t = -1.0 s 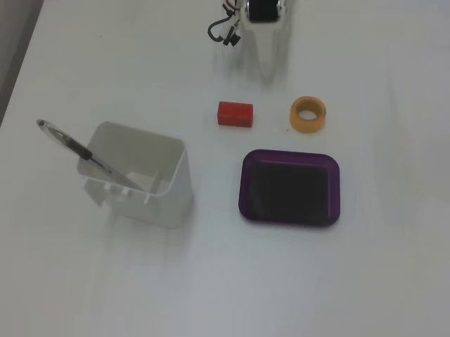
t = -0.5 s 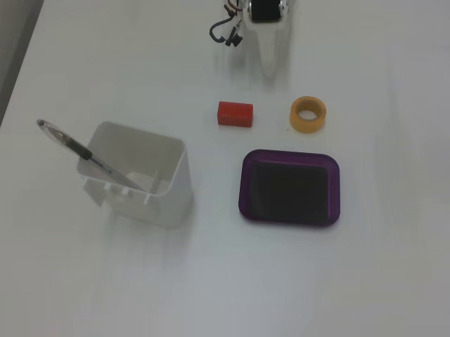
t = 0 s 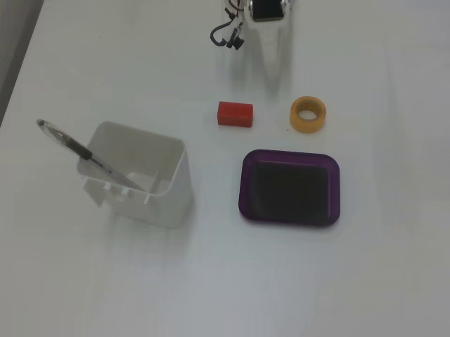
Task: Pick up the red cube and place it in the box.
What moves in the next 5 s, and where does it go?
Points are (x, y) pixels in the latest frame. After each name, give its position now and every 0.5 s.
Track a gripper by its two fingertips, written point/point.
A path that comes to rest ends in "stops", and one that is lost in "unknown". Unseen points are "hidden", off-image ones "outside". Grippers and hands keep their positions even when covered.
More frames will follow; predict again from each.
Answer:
red cube: (236, 114) (236, 114) (236, 114) (240, 111) (264, 95) (288, 78) (296, 101) (291, 150) (280, 173) (277, 176) (277, 176)
gripper: (270, 71)/(270, 71) (244, 68)/(244, 69) (242, 88)/(241, 102) (230, 113)/(227, 132) (224, 114)/(223, 118) (264, 82)/(265, 83) (288, 132)/(289, 134) (286, 169)/(287, 172) (273, 171)/(273, 175) (274, 149)/(274, 165) (272, 29)/(271, 32)

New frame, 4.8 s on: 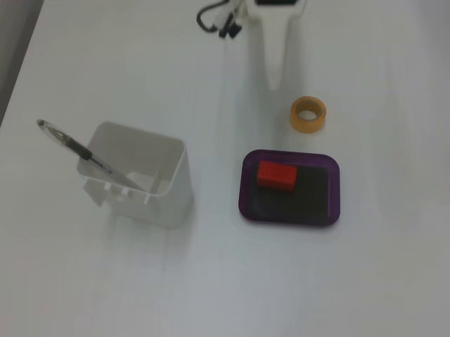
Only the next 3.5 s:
gripper: (277, 73)/(277, 82) (259, 47)/(256, 50) (247, 75)/(242, 80) (247, 83)/(244, 86) (247, 81)/(247, 81) stops

